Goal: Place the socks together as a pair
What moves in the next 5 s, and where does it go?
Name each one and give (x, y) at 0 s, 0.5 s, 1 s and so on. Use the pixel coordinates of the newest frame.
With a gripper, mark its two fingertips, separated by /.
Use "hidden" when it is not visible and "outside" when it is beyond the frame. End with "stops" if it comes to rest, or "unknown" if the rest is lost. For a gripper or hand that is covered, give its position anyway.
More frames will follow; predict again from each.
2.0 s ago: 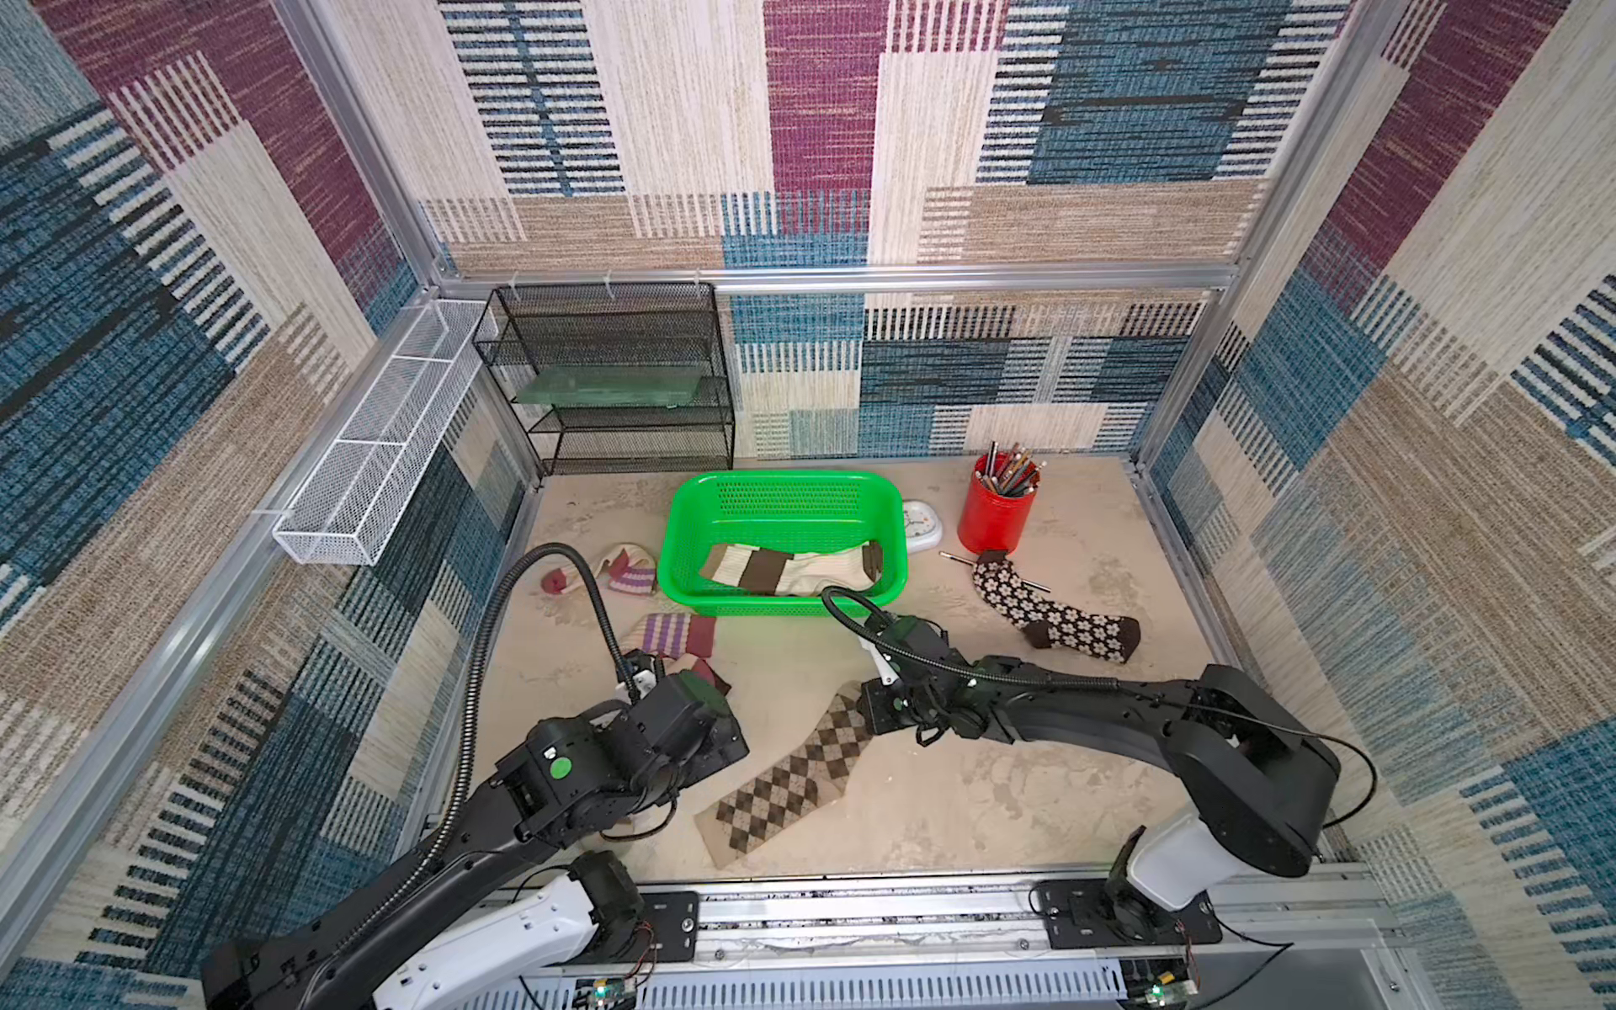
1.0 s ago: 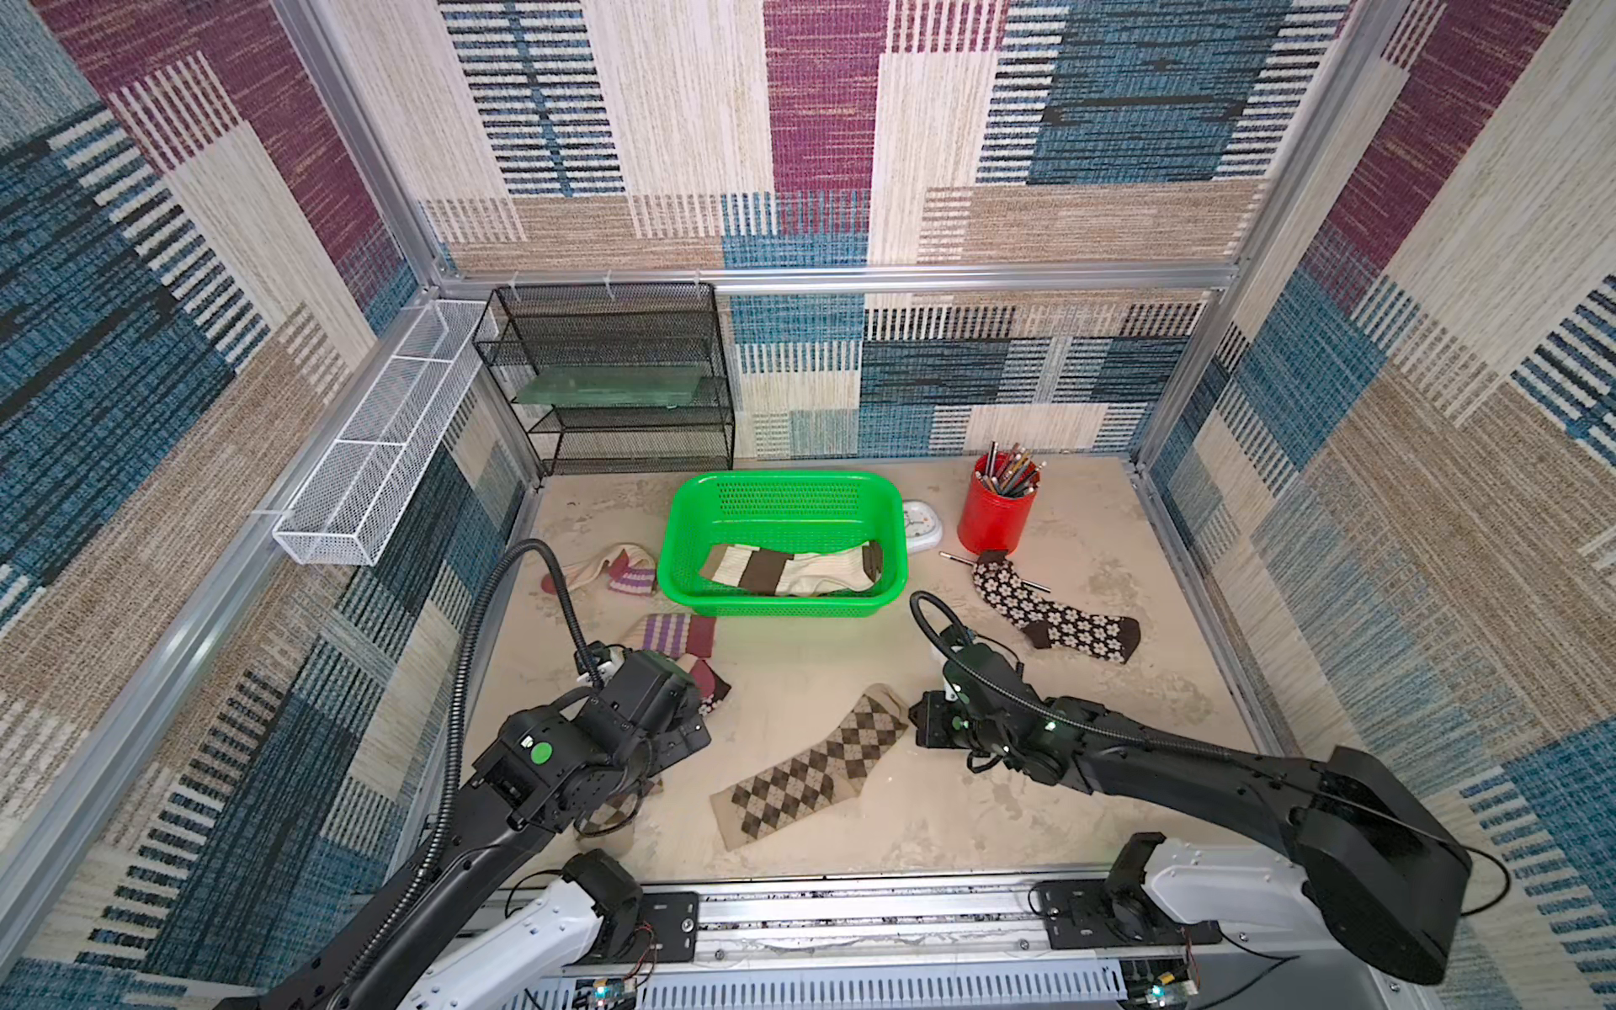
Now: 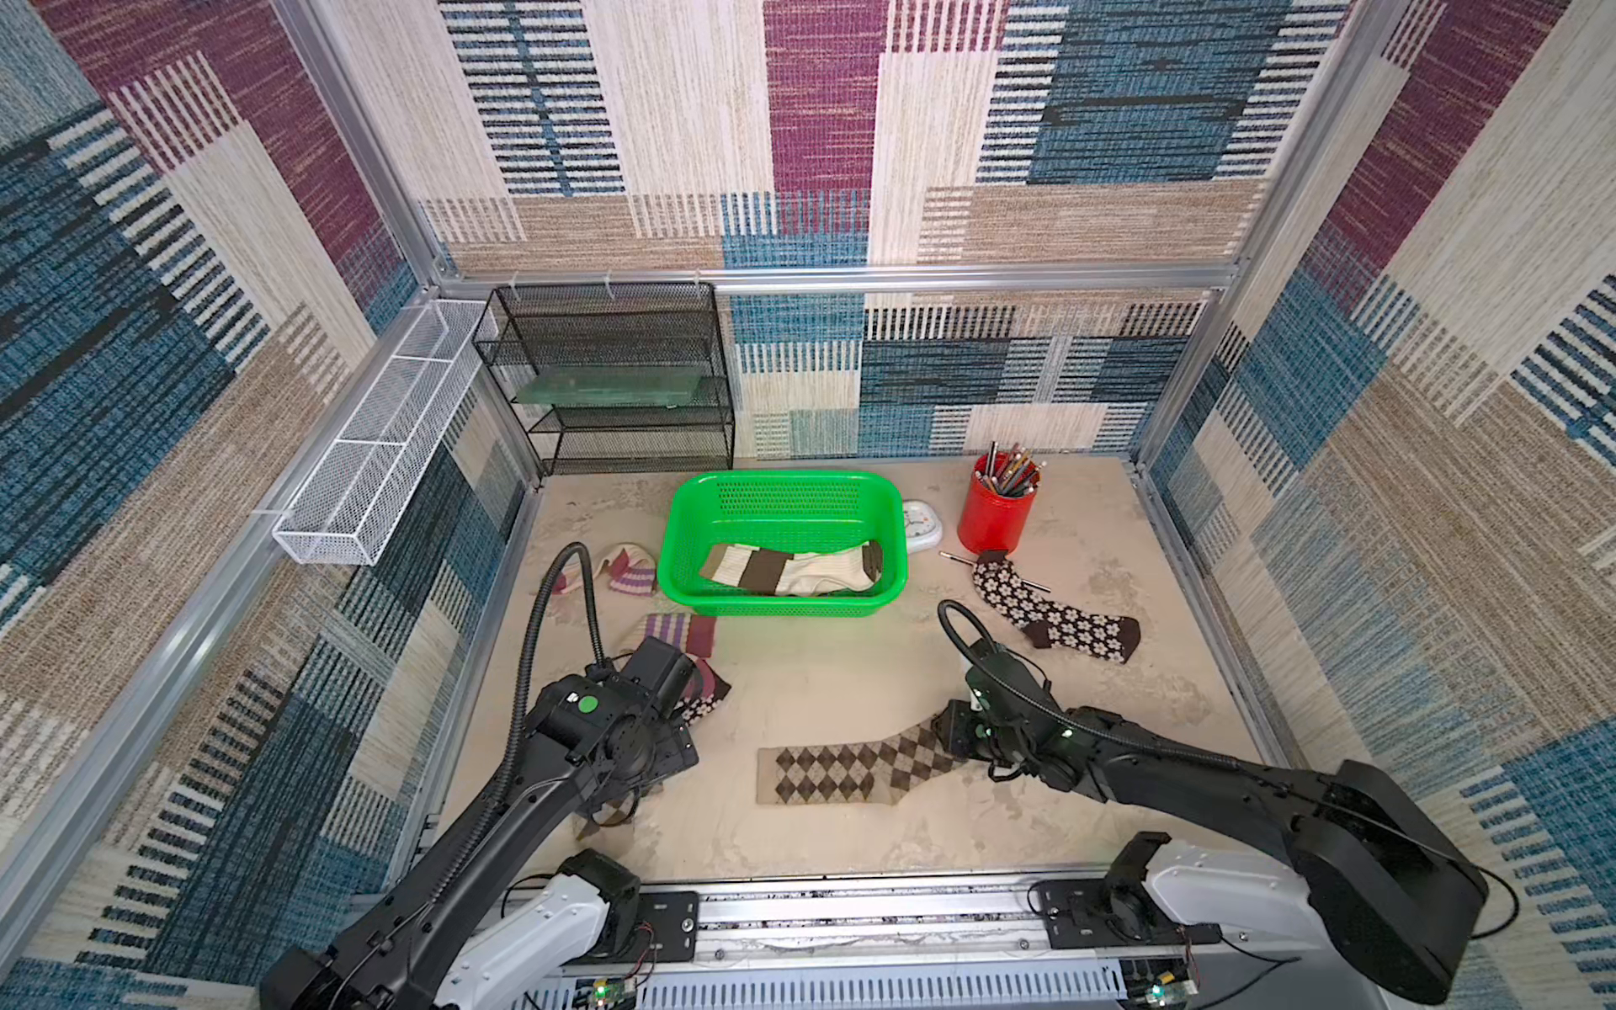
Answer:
brown argyle sock: (614, 783) (614, 783) (614, 783) (614, 783) (614, 783) (649, 751) (729, 719) (770, 745) (775, 749) (792, 753) (795, 755)
robot's left gripper: (605, 786)/(674, 754) (611, 775)/(662, 746) (651, 761)/(654, 759) (596, 784)/(660, 740) (641, 767)/(643, 766) (658, 728)/(659, 727) (777, 700)/(778, 700) (767, 767)/(770, 765) (737, 751)/(807, 719) (803, 740)/(847, 735) (822, 749)/(843, 749)
robot's right gripper: (932, 724)/(944, 727) (923, 696)/(972, 697) (935, 704)/(980, 703) (938, 706)/(982, 704) (941, 704)/(984, 703) (939, 704)/(982, 703) (927, 694)/(972, 695) (915, 714)/(957, 715) (916, 705)/(959, 705) (948, 700)/(991, 702) (950, 707)/(992, 710)

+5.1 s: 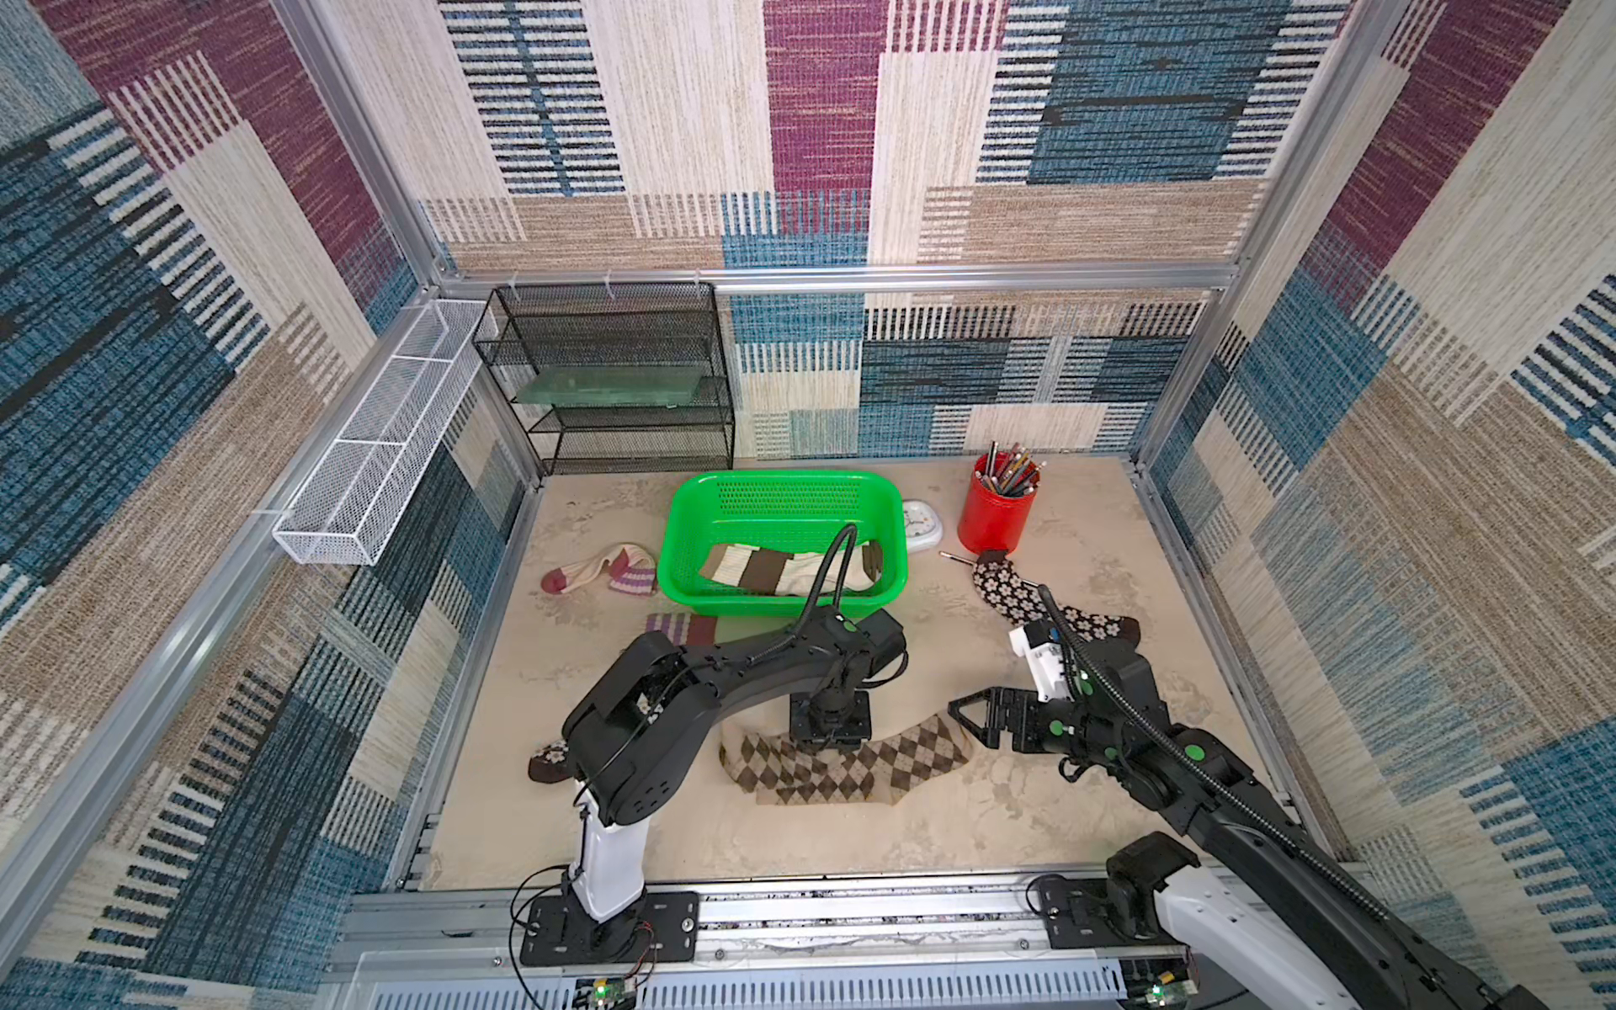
brown argyle sock: (795, 755) (795, 757) (794, 758) (793, 760) (791, 759) (789, 758) (804, 745) (882, 711) (947, 714) (919, 763) (907, 769)
robot's left gripper: (819, 752)/(841, 752) (829, 750)/(833, 749) (823, 748)/(846, 747) (831, 718)/(856, 715) (808, 731)/(833, 729) (819, 736)/(825, 736) (833, 698)/(834, 698) (912, 625)/(913, 625) (963, 613)/(964, 613) (825, 747)/(827, 747) (798, 755)/(800, 754)
robot's right gripper: (950, 708)/(992, 711) (949, 708)/(990, 712) (946, 708)/(987, 712) (945, 711)/(986, 715) (947, 711)/(988, 715) (947, 709)/(987, 713) (947, 708)/(987, 713) (947, 683)/(988, 690) (993, 639)/(1037, 653) (978, 685)/(1020, 702) (952, 737)/(998, 749)

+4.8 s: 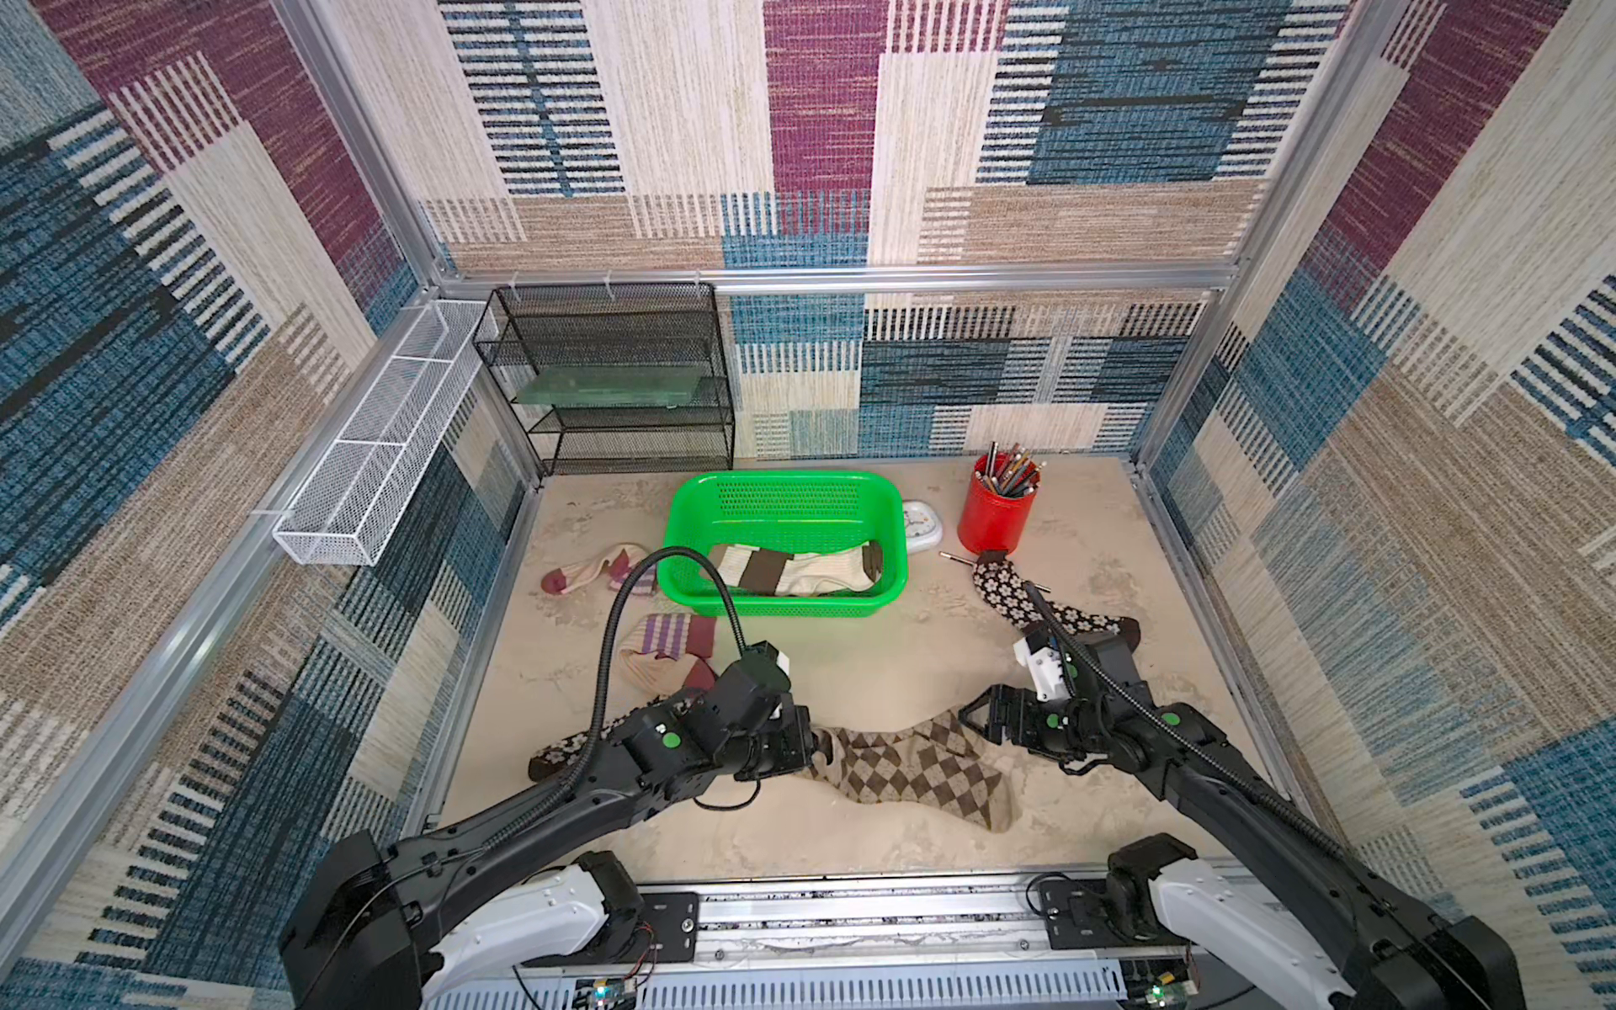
brown argyle sock: (914, 768) (896, 768) (890, 759) (888, 753) (891, 748) (896, 743) (897, 736) (889, 732) (881, 730) (868, 727) (839, 708)
robot's left gripper: (815, 743)/(817, 742) (800, 748)/(802, 748) (849, 697)/(850, 696) (863, 693)/(864, 693) (865, 686)/(866, 685) (834, 685)/(872, 660) (840, 648)/(897, 676) (828, 647)/(871, 701) (864, 664)/(883, 693) (881, 663)/(881, 664) (808, 642)/(809, 642)
robot's right gripper: (960, 717)/(1004, 731) (950, 770)/(999, 778) (891, 782)/(922, 748) (866, 771)/(897, 728) (857, 744)/(890, 712) (875, 698)/(876, 696) (883, 706)/(883, 700) (877, 706)/(875, 702) (870, 710)/(868, 706) (870, 707)/(869, 699) (893, 678)/(915, 661)

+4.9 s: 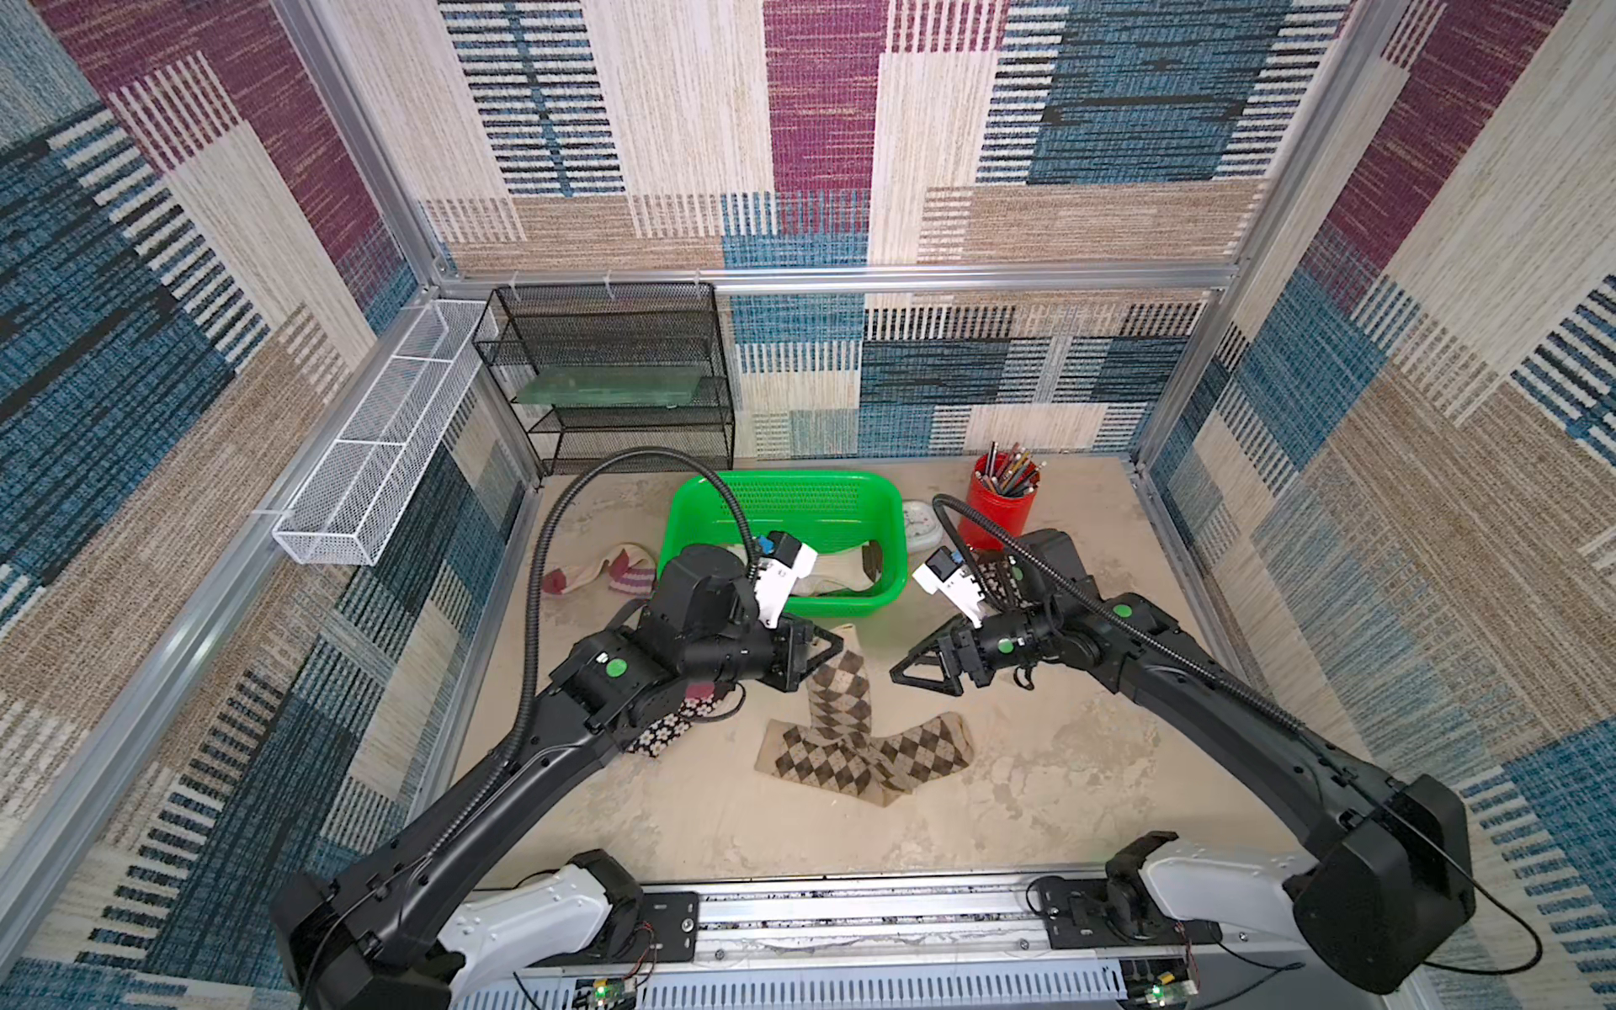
brown argyle sock: (843, 707) (821, 712) (798, 718) (795, 725) (782, 740) (776, 740) (788, 736) (846, 722) (864, 744) (871, 757) (874, 763)
robot's left gripper: (840, 643)/(841, 643) (731, 654)/(732, 653) (725, 634)/(726, 633) (703, 635)/(703, 634) (687, 655)/(688, 654) (685, 671)/(686, 670) (687, 671)/(688, 670) (747, 686)/(748, 685) (781, 716)/(782, 715) (781, 728)/(782, 727) (782, 751)/(783, 750)
robot's right gripper: (892, 676)/(909, 658) (885, 735)/(913, 715) (868, 773)/(899, 748) (850, 725)/(890, 712) (829, 726)/(867, 713) (810, 731)/(834, 722) (809, 714)/(811, 713) (925, 699)/(927, 699) (959, 728)/(961, 728) (967, 726)/(969, 726) (973, 735)/(978, 735)

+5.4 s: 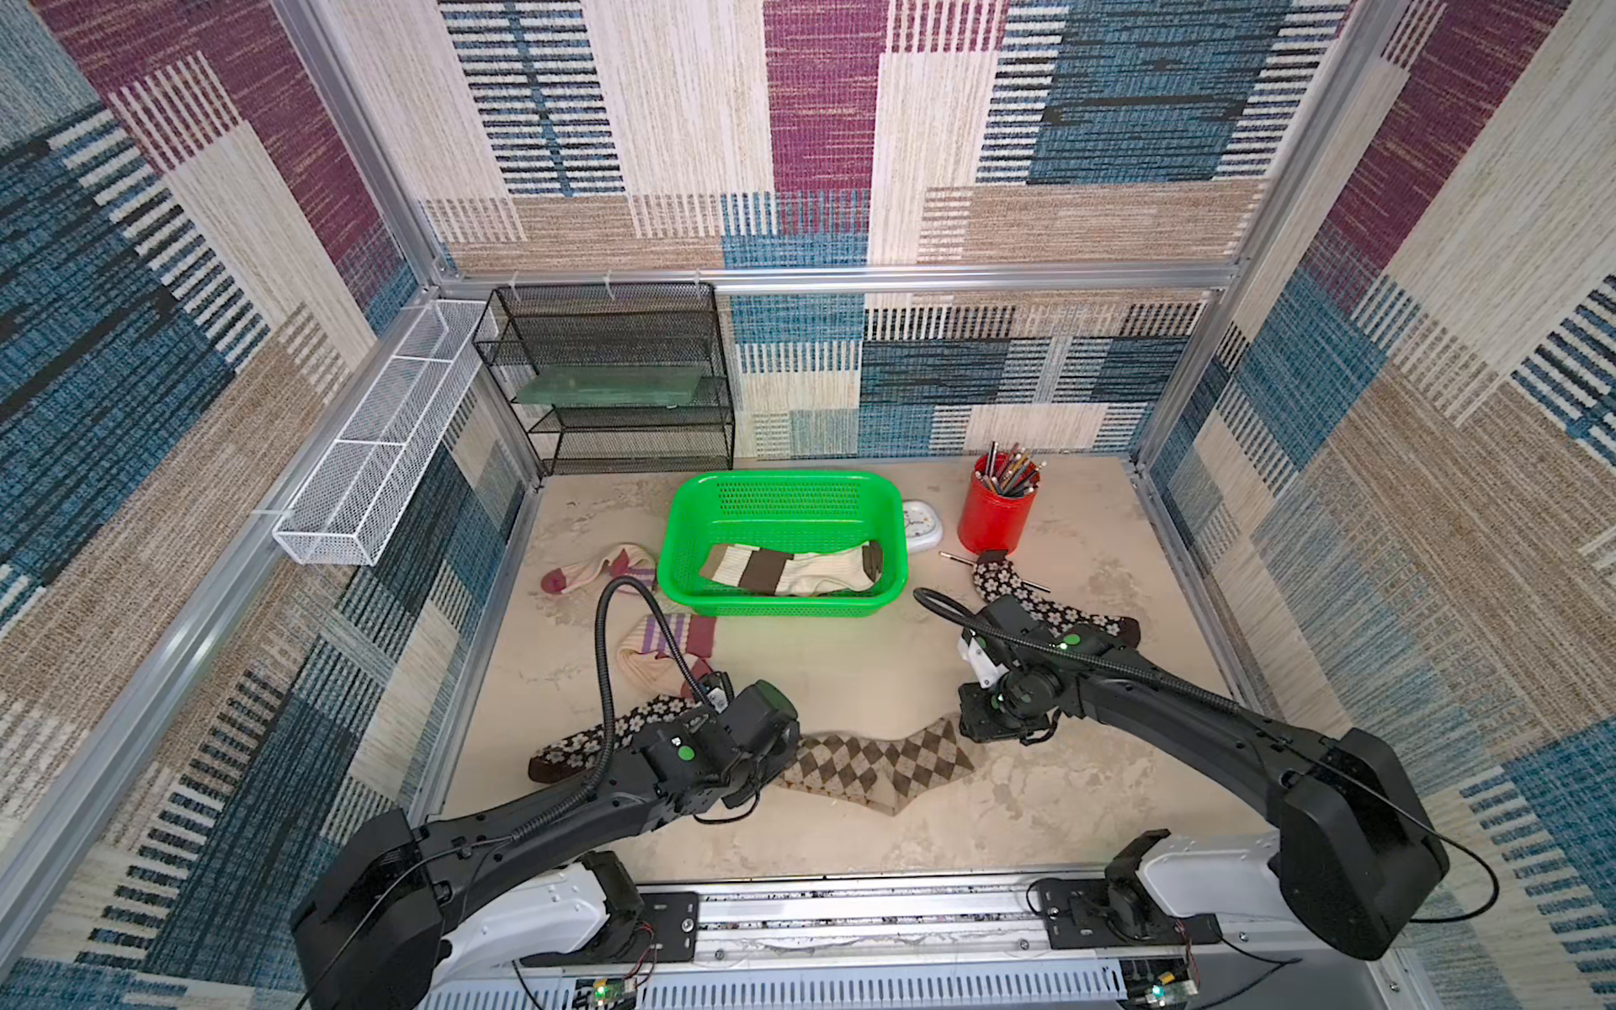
brown argyle sock: (864, 763) (864, 763) (876, 768) (866, 719) (843, 646) (790, 562) stops
brown argyle sock: (874, 765) (871, 765) (879, 765) (867, 716) (843, 644) (790, 559) stops
robot's left gripper: (775, 752)/(778, 750) (739, 767)/(778, 735) (768, 772)/(799, 754) (800, 746)/(802, 746) (754, 609)/(755, 608) (712, 519)/(713, 519) (724, 514)/(725, 513) (727, 508)/(728, 507) (697, 543)/(741, 525) (663, 516)/(723, 489) (720, 648)/(787, 641)
robot's right gripper: (961, 729)/(982, 727) (951, 730)/(995, 729) (948, 743)/(988, 745) (953, 725)/(958, 725) (910, 616)/(914, 617) (835, 518)/(839, 519) (839, 539)/(843, 540) (848, 525)/(852, 526) (848, 533)/(874, 539) (922, 523)/(964, 535) (1042, 606)/(1086, 630)

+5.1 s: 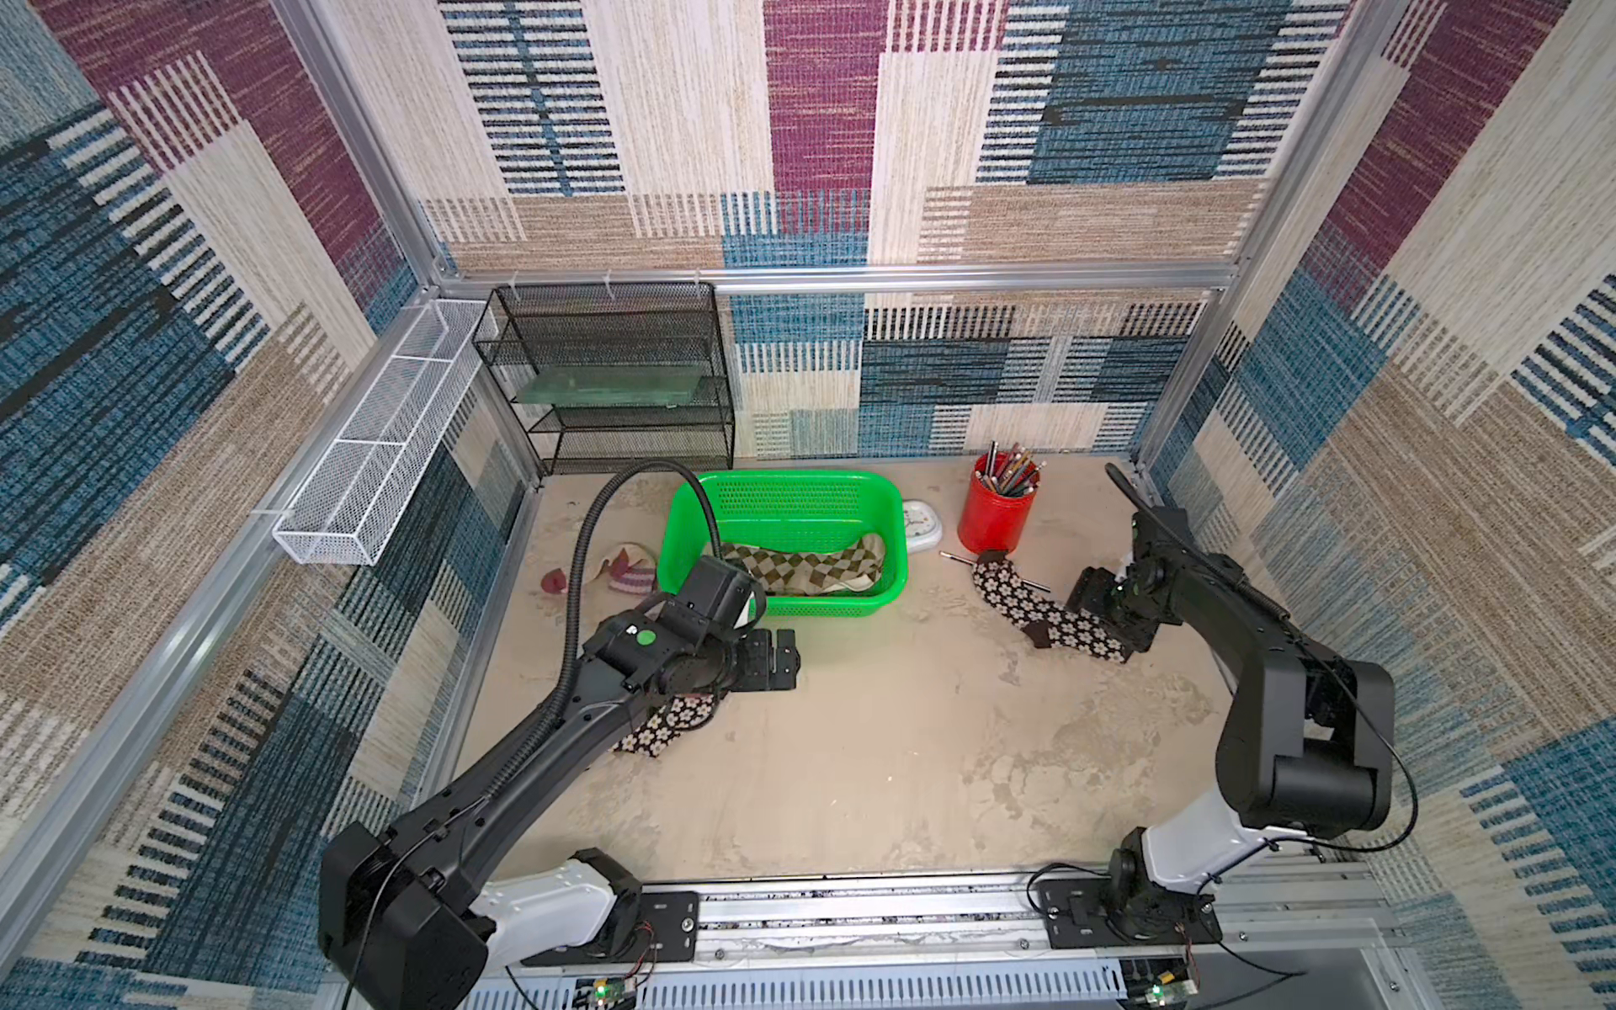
dark floral sock: (1050, 616) (1049, 614) (1048, 612) (1065, 611) (992, 663) (934, 709) (971, 669) (1008, 630) (1004, 618) (940, 648) (889, 672)
robot's left gripper: (730, 666)/(797, 662) (729, 682)/(796, 676) (716, 691)/(784, 685) (716, 695)/(783, 686) (703, 716)/(770, 706) (679, 756)/(746, 738) (699, 746)/(760, 730) (713, 732)/(774, 715) (718, 725)/(778, 708) (713, 736)/(773, 718) (750, 726)/(812, 715)
robot's right gripper: (1068, 606)/(1111, 632) (1107, 624)/(1140, 649) (1120, 622)/(1123, 624) (1150, 551)/(1153, 553) (960, 668)/(964, 668) (830, 705)/(837, 704) (854, 637)/(859, 636) (1024, 560)/(1030, 559) (984, 595)/(991, 593) (867, 616)/(877, 609) (898, 637)/(941, 628)

